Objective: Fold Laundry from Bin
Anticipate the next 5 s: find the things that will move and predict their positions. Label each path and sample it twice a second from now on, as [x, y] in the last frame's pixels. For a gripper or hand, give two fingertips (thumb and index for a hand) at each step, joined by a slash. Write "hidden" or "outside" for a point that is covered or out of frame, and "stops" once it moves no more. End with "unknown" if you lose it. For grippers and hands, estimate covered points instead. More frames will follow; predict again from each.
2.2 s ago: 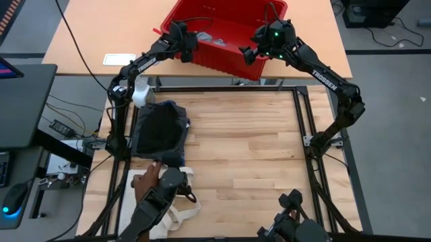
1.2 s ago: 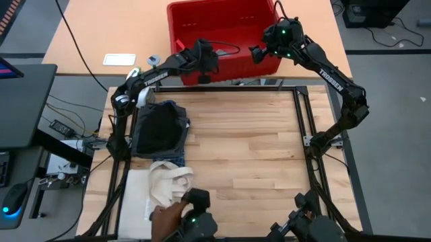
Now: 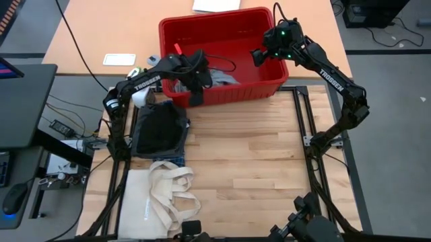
red plastic bin: [224, 56] [224, 57] [224, 57] [224, 57] [224, 58] [224, 57] [224, 57] [223, 54] [221, 48] stops
gray t-shirt: [207, 82] [206, 82] [204, 79] [206, 82] [207, 85] [210, 74] [211, 63] [205, 72] [194, 95] [182, 118] [205, 154]
robot's left gripper: [202, 91]/[203, 96] [203, 88]/[206, 96] [209, 53]/[217, 57] [209, 75]/[216, 79] [212, 83]/[213, 84] [215, 57]/[215, 57] [214, 15]/[214, 15] [189, 53]/[189, 53] [154, 102]/[154, 102] [151, 111]/[151, 111] [204, 83]/[204, 83]
robot's right gripper: [249, 52]/[261, 45] [248, 53]/[259, 45] [244, 55]/[254, 47] [237, 61]/[247, 53] [235, 65]/[244, 56] [234, 66]/[243, 57] [236, 70]/[240, 58] [237, 82]/[239, 69] [239, 97]/[243, 86] [237, 70]/[246, 58] [231, 85]/[236, 74]

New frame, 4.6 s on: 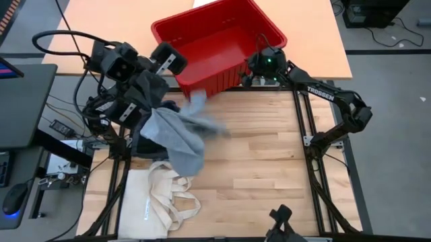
gray t-shirt: [182, 132] [211, 159] [227, 154] [231, 154] stops
hand on the left: outside outside outside outside outside [189, 239]/[184, 229] [178, 238]/[170, 226] [174, 230]/[164, 215] [170, 221]/[157, 204] outside outside
robot's left gripper: [151, 109]/[151, 109] [223, 75]/[223, 75] [253, 89]/[253, 89] [253, 79]/[254, 87] [225, 58]/[230, 64] [205, 72]/[209, 78] [194, 77]/[194, 81] [184, 67]/[184, 71] [184, 55]/[189, 65] [204, 57]/[211, 72] [224, 114]/[228, 124]
robot's right gripper: [236, 71]/[244, 60] [231, 85]/[236, 74] [242, 78]/[251, 68] [254, 77]/[264, 67] [252, 76]/[260, 67] [251, 75]/[260, 65] [251, 74]/[259, 65] [250, 75]/[258, 65] [251, 74]/[259, 64] [251, 86]/[258, 77] [247, 89]/[256, 81]

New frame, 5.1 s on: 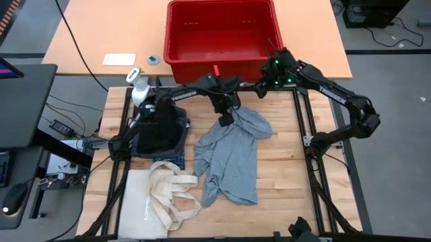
robot's left gripper: [226, 116]/[229, 125] [229, 114]/[232, 120] [227, 121]/[228, 126] [246, 117]/[246, 123] [245, 123]/[244, 130] [229, 125]/[231, 131] [227, 122]/[231, 127] [224, 126]/[228, 132] [222, 114]/[223, 114] [221, 99]/[221, 99] [226, 75]/[226, 76]
robot's right gripper: [249, 88]/[258, 80] [264, 107]/[272, 99] [261, 112]/[269, 105] [264, 116]/[272, 112] [267, 107]/[276, 109] [260, 111]/[269, 109] [250, 117]/[253, 107] [251, 112]/[254, 102] [253, 112]/[255, 101] [242, 114]/[244, 102] [235, 113]/[239, 101]

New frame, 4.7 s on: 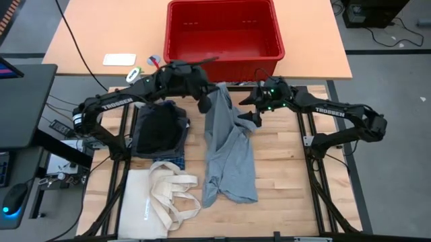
gray t-shirt: [229, 150] [227, 145] [224, 140] [222, 134] [222, 123] [217, 116] [213, 118] [216, 123] [221, 123] [232, 117] [243, 103]
robot's left gripper: [219, 88]/[219, 88] [225, 68]/[225, 68] [220, 53]/[220, 53] [220, 50]/[220, 51] [216, 35]/[216, 36] [208, 29]/[209, 29] [212, 43]/[212, 44] [214, 62]/[214, 62] [219, 72]/[218, 73] [222, 77]/[222, 78] [217, 60]/[216, 60]
robot's right gripper: [238, 117]/[239, 104] [236, 104]/[242, 92] [233, 99]/[238, 85] [226, 110]/[229, 94] [227, 121]/[226, 106] [226, 115]/[228, 102] [227, 96]/[233, 80] [225, 109]/[227, 92] [221, 112]/[223, 102] [259, 93]/[259, 92] [314, 59]/[315, 58]

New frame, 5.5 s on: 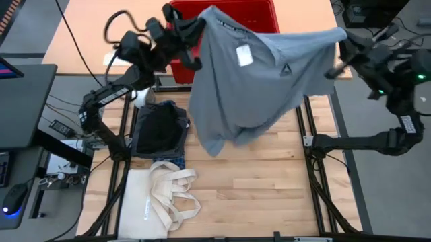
gray t-shirt: [255, 77] [251, 54] [246, 72] [257, 126] [270, 159] [257, 167] [255, 167] [255, 164] stops
robot's left gripper: [205, 16]/[205, 17] outside [210, 33]/[209, 34] [235, 116]/[234, 117] [239, 162]/[239, 163] [224, 158]/[224, 158] [223, 147]/[223, 147] [229, 126]/[229, 127] [217, 125]/[218, 125] [213, 118]/[216, 125] [201, 149]/[205, 154]
robot's right gripper: [333, 30]/[333, 30] outside [314, 48]/[314, 47] [313, 119]/[313, 118] [320, 148]/[319, 148] [301, 163]/[301, 162] [293, 148]/[293, 147] [290, 131]/[290, 130] [293, 131]/[294, 128] [293, 140]/[297, 132] [283, 137]/[287, 128]

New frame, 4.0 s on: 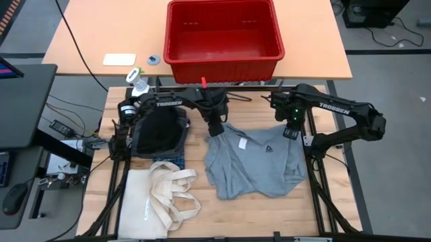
robot's left gripper: [217, 125]/[218, 125] [213, 118]/[216, 125] [201, 149]/[205, 154] [206, 161]/[211, 167] [207, 165]/[212, 169] [211, 162]/[211, 163] [212, 162]/[212, 162] [212, 161]/[214, 162] [210, 160]/[212, 162] [205, 163]/[212, 167] [208, 162]/[209, 163]
robot's right gripper: [293, 131]/[294, 128] [293, 140]/[297, 132] [283, 137]/[287, 128] [278, 134]/[280, 125] [276, 133]/[278, 123] [280, 137]/[280, 128] [273, 145]/[273, 137] [270, 154]/[272, 147] [269, 158]/[272, 150] stops

